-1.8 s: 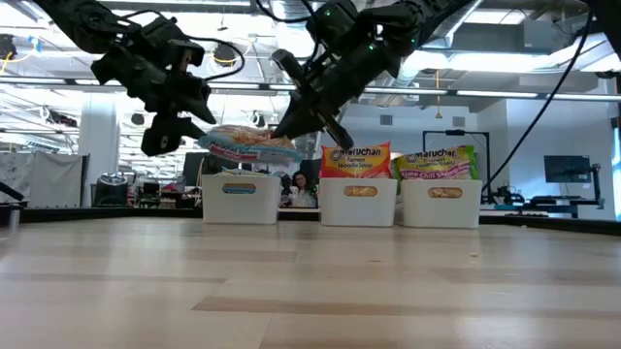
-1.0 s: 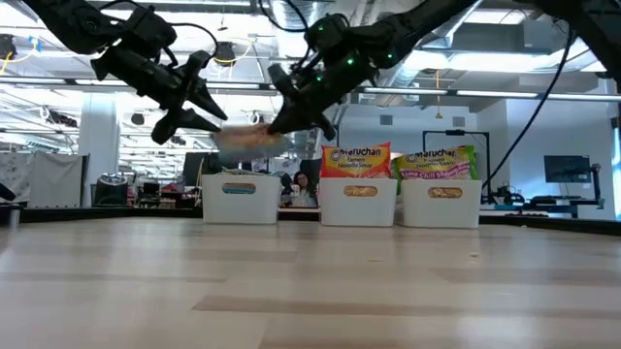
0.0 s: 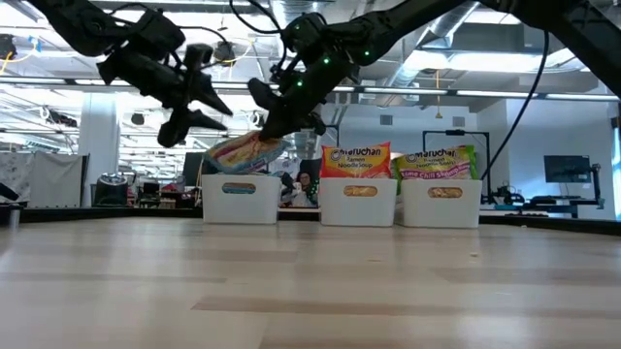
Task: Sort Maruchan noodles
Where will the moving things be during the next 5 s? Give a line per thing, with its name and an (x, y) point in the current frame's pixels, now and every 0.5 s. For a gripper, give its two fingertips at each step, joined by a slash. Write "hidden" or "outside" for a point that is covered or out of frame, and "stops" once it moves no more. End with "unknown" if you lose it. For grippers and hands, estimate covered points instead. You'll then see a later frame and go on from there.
pink and yellow Maruchan noodle packet: (245, 155) (245, 158) (245, 160) (244, 163) (244, 164) (244, 165) (244, 167) (244, 168) (244, 169) (242, 179) (244, 172)
robot's left gripper: (227, 125)/(232, 113) (226, 168)/(233, 157) (224, 182)/(233, 171) (227, 179)/(234, 168) (241, 161)/(247, 150) (253, 141)/(258, 129) (260, 126)/(264, 113) (259, 135)/(264, 124) (260, 143)/(266, 132) (256, 169)/(263, 160) (257, 166)/(264, 157)
robot's right gripper: (261, 137)/(262, 138) (246, 144)/(246, 144) (246, 149)/(252, 153) (250, 129)/(264, 145) (251, 131)/(264, 147) (261, 142)/(273, 153) (261, 142)/(273, 153) (290, 123)/(301, 133) (293, 119)/(304, 128) stops

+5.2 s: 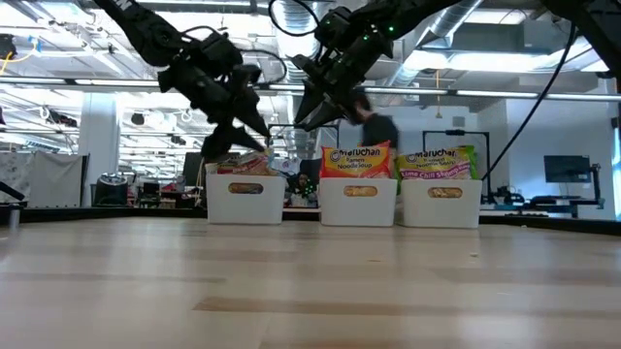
robot's left gripper: (263, 150)/(269, 139) (269, 84)/(272, 71) (233, 45)/(234, 32) (202, 38)/(196, 21) (177, 82)/(171, 67) (171, 106)/(165, 92) (166, 133)/(164, 119) (165, 142)/(162, 130) (170, 141)/(166, 135) stops
robot's right gripper: (294, 120)/(304, 129) (294, 111)/(304, 121) (320, 30)/(325, 43) (350, 32)/(355, 45) (371, 27)/(370, 44) (409, 39)/(406, 57) (454, 55)/(449, 73) (475, 102)/(474, 117) (482, 117)/(480, 129) (481, 124)/(480, 135) (481, 125)/(480, 135)

